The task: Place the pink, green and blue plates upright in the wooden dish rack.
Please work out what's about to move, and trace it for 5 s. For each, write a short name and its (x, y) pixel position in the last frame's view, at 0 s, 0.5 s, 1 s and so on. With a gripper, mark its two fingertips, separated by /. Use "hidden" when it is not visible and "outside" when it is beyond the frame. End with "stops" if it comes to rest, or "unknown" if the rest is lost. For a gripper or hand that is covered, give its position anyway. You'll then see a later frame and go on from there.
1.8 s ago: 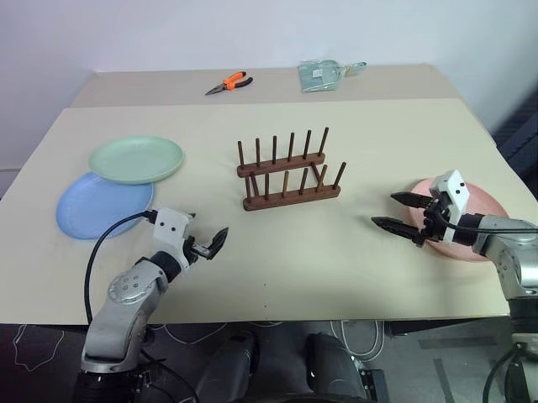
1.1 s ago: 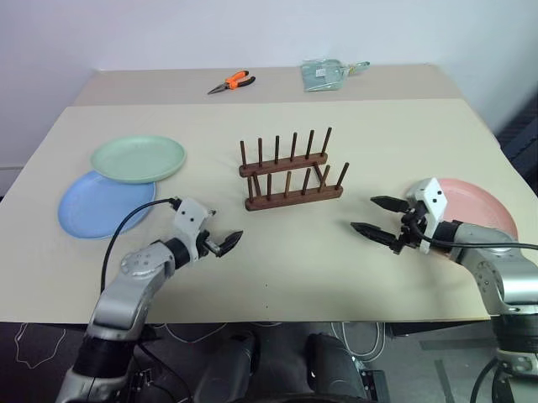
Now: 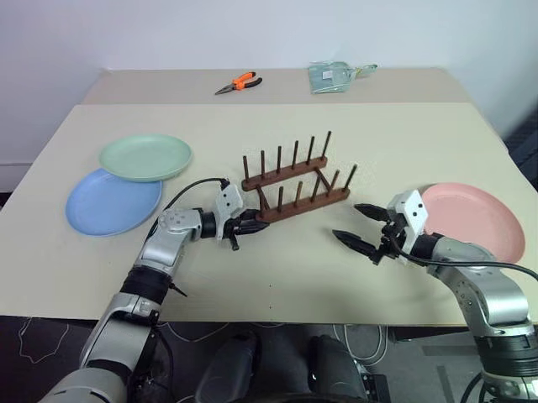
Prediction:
wooden dish rack: (296, 182) (299, 189) (302, 195) (302, 186) (303, 178) stops
pink plate: (471, 224) (463, 221) (455, 218) (452, 217) (455, 218) (460, 216) (433, 139) (389, 97) (375, 104) (380, 97) (370, 121)
green plate: (145, 158) (141, 160) (136, 163) (134, 164) (134, 163) (134, 163) (132, 163) stops
blue plate: (113, 200) (109, 203) (104, 206) (103, 207) (103, 207) (103, 207) (101, 208) stops
left gripper: (263, 212)/(270, 223) (267, 219)/(273, 229) (272, 226)/(276, 234) (264, 215)/(269, 221) (266, 219)/(272, 225) (292, 224)/(296, 231) (283, 204)/(286, 211) (268, 197)/(272, 204) (264, 199)/(269, 205) stops
right gripper: (332, 230)/(353, 206) (333, 231)/(348, 215) (334, 231)/(343, 224) (335, 219)/(340, 215) (369, 214)/(388, 199) (404, 223)/(419, 212) (400, 148)/(417, 145) (384, 85)/(396, 84) (385, 74)/(391, 73) (397, 59)/(403, 58) (390, 74)/(396, 73)

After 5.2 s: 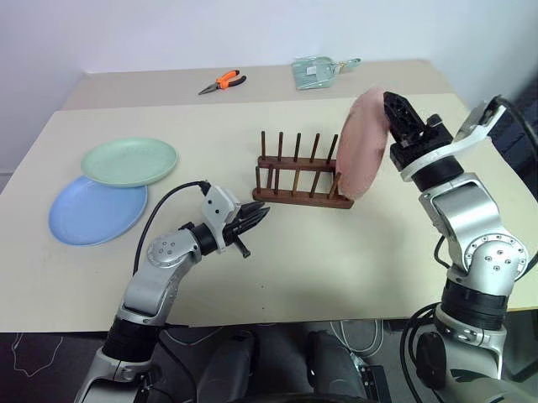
wooden dish rack: (303, 175) (304, 175) (299, 174) (303, 174) (303, 174) (300, 174) (298, 174) (293, 172) stops
pink plate: (362, 144) (356, 146) (352, 147) (357, 146) (356, 146) (353, 145) (351, 144) (343, 144) stops
green plate: (129, 161) (131, 160) (125, 160) (132, 155) (179, 86) (249, 81) (242, 89) (323, 57) (316, 102) (303, 133) (300, 140)
blue plate: (98, 207) (100, 207) (91, 207) (96, 202) (96, 200) (93, 201) (91, 202) (86, 206) stops
left gripper: (265, 201)/(270, 207) (204, 153)/(239, 165) (120, 150)/(140, 146) (112, 170)/(116, 168) (141, 98)/(145, 94) (208, 88)/(213, 84) (152, 65)/(194, 49) (192, 177)/(226, 199) (234, 193)/(263, 219) (236, 194)/(266, 220) (214, 175)/(245, 196)
right gripper: (383, 93)/(389, 92) (383, 60)/(426, 48) (303, 134)/(337, 81) (250, 201)/(266, 148) (247, 182)/(263, 129) (248, 152)/(250, 123) (254, 139)/(252, 133) (305, 81)/(314, 82) (301, 120)/(308, 120) (287, 128)/(314, 122) (272, 120)/(314, 76)

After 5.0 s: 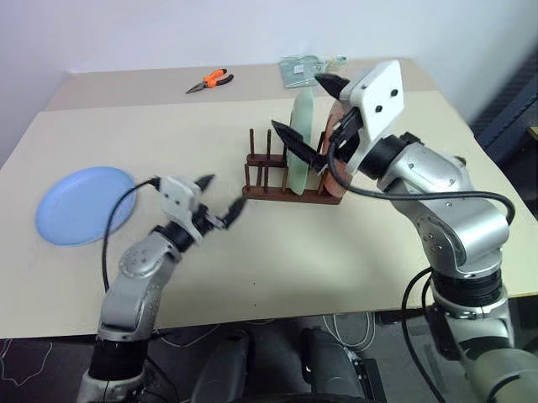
blue plate: (86, 206) (92, 201) (105, 197) (153, 152) (211, 92) (229, 79) (242, 83) (253, 93) (263, 101) (254, 83) (255, 122)
left gripper: (214, 175)/(245, 196) (79, 225)/(103, 222) (66, 228)/(75, 225) (105, 172)/(110, 169) (151, 101)/(156, 97) (156, 112)/(176, 111) (164, 158)/(195, 163) (176, 186)/(212, 197) (190, 190)/(224, 203) stops
right gripper: (272, 120)/(314, 76) (235, 160)/(258, 108) (232, 175)/(251, 123) (231, 170)/(242, 132) (226, 156)/(225, 141) (228, 133)/(229, 128) (236, 101)/(242, 99) (242, 84)/(252, 86) (252, 84)/(260, 84) (248, 60)/(257, 61) (245, 88)/(258, 91)

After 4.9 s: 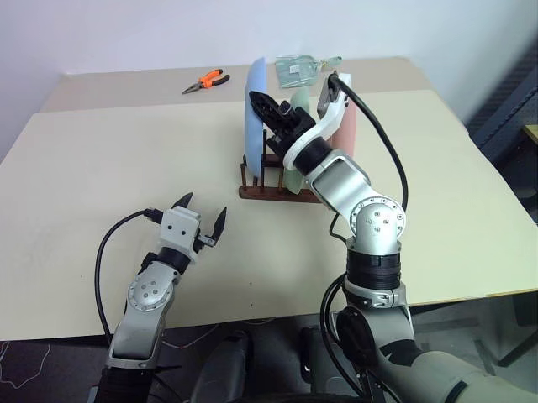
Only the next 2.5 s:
pink plate: (338, 143) (338, 143) (349, 144) stops
green plate: (297, 140) (314, 143) (325, 144) (324, 144) (314, 143) (306, 142)
blue plate: (256, 118) (254, 139) (264, 139) stops
left gripper: (192, 192)/(226, 207) (194, 191)/(228, 207) (228, 197)/(257, 220) (264, 198)/(290, 228) (259, 199)/(285, 228) (256, 200)/(281, 228)
right gripper: (249, 92)/(257, 92) (230, 75)/(262, 85) (319, 142)/(324, 138) (331, 180)/(335, 176) (318, 173)/(320, 170) (318, 172)/(320, 169)

